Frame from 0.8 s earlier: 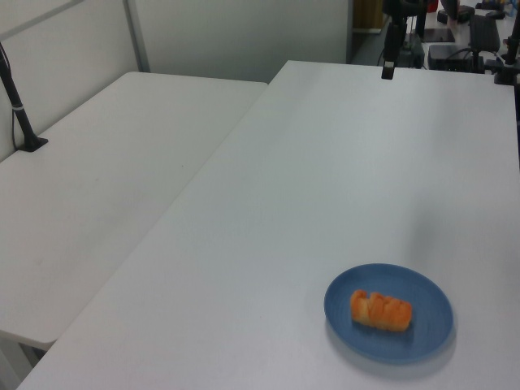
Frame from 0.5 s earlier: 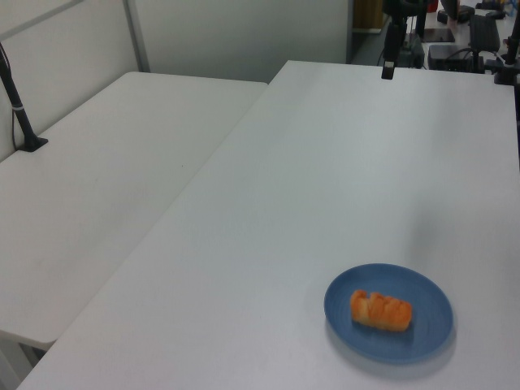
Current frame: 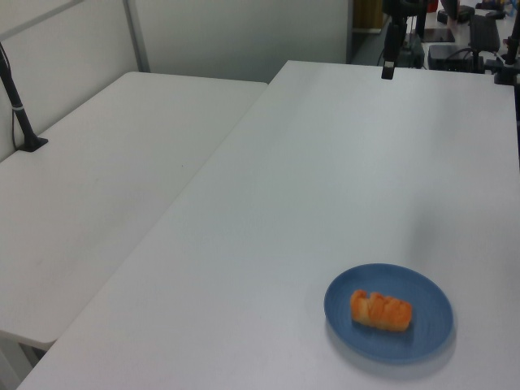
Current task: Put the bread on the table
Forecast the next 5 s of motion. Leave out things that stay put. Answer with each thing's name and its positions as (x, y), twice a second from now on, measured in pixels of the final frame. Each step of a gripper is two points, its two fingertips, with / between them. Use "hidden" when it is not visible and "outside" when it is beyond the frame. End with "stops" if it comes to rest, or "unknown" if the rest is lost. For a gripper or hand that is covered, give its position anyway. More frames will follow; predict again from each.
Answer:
golden bread roll: (381, 311) (381, 311) (381, 311) (381, 311) (381, 311) (381, 311) (381, 311) (381, 311) (380, 310) (378, 301) (361, 249)
gripper: (391, 67)/(387, 79) (395, 76)/(393, 89) (409, 105)/(414, 120) (418, 151)/(423, 172) (404, 202)/(402, 228) (389, 249)/(382, 276) (391, 275)/(385, 305) (387, 289)/(382, 320) (390, 306)/(388, 330) (387, 310)/(386, 318) (376, 260)/(374, 269)

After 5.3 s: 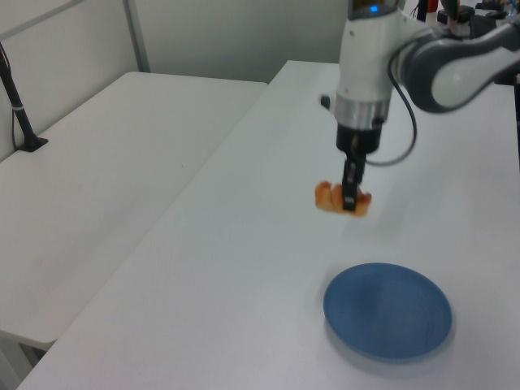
golden bread roll: (343, 199) (315, 137) (290, 142) (279, 163) (278, 175) stops
gripper: (353, 207)/(351, 215) (322, 138)/(320, 143) (298, 142)/(298, 148) (286, 164)/(285, 170) (285, 173)/(284, 183) (286, 164)/(285, 184) (303, 124)/(294, 142) (377, 67)/(360, 82) (443, 46)/(428, 60) (427, 50)/(413, 63) (395, 66)/(390, 79)

